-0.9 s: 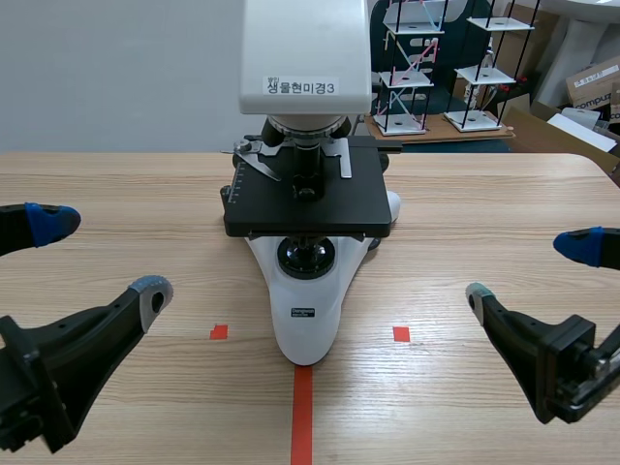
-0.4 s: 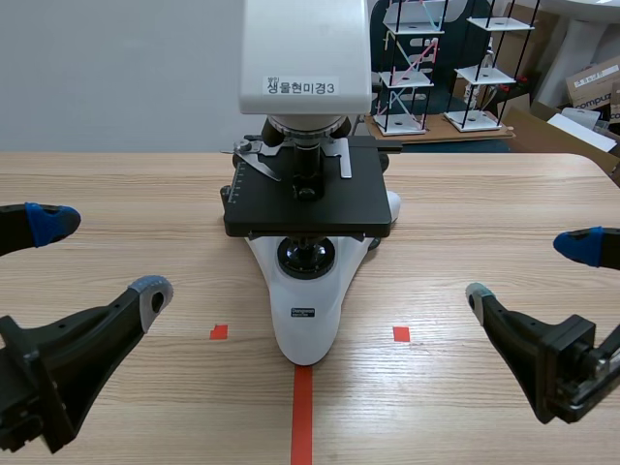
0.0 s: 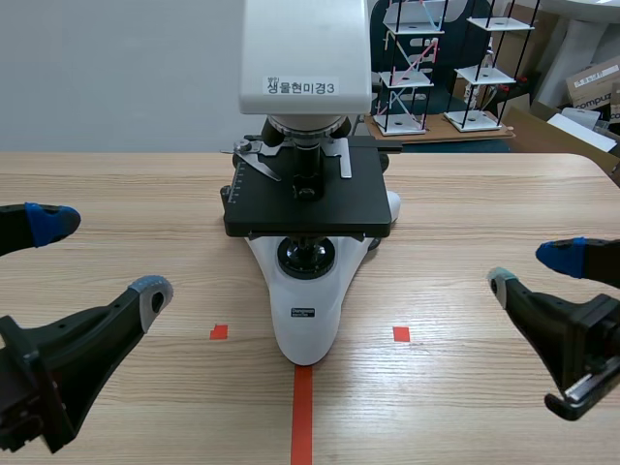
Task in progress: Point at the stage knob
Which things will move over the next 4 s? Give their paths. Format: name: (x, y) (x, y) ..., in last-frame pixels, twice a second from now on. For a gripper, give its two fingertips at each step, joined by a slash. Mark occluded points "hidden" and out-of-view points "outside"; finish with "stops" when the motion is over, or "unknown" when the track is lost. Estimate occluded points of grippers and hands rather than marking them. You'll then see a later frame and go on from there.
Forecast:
right gripper: (539, 253)/(493, 274) (480, 250)/(474, 250) (427, 223)/(421, 223) (418, 214)/(412, 213) stops

